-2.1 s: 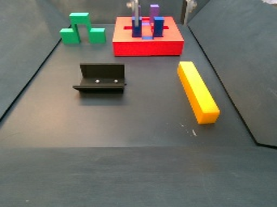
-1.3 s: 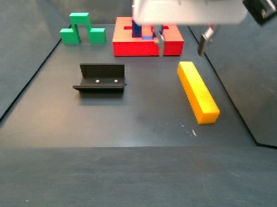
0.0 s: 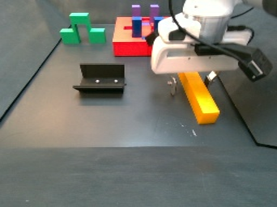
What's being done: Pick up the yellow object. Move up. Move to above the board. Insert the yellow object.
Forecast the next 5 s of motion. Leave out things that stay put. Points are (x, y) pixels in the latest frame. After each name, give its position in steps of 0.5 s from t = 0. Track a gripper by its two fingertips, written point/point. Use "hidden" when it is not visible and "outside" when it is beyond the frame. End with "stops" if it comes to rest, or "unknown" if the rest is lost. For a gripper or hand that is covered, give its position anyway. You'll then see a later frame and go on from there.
yellow rectangular bar: (198, 92) (197, 91) (198, 91) (199, 90) (201, 85) (211, 60) (221, 35) hidden hidden hidden hidden
gripper: (173, 92)/(203, 90) (187, 101)/(202, 100) (188, 99)/(202, 98) (191, 98)/(205, 97) (189, 98)/(203, 97) (193, 79)/(208, 78) (216, 10)/(237, 9) outside outside outside outside

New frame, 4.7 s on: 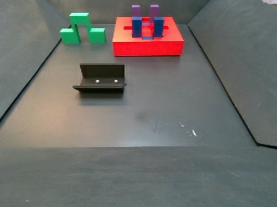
yellow rectangular bar: hidden hidden hidden hidden (146, 4) (146, 10) (149, 12) (149, 14) (146, 19) (146, 20) (147, 21)
gripper: outside outside outside outside (136, 6)/(148, 6) (137, 11)/(148, 10) (143, 17)/(154, 16) (143, 16)/(154, 15) (139, 24)/(150, 24) (140, 29)/(150, 29) (142, 29)/(152, 29)

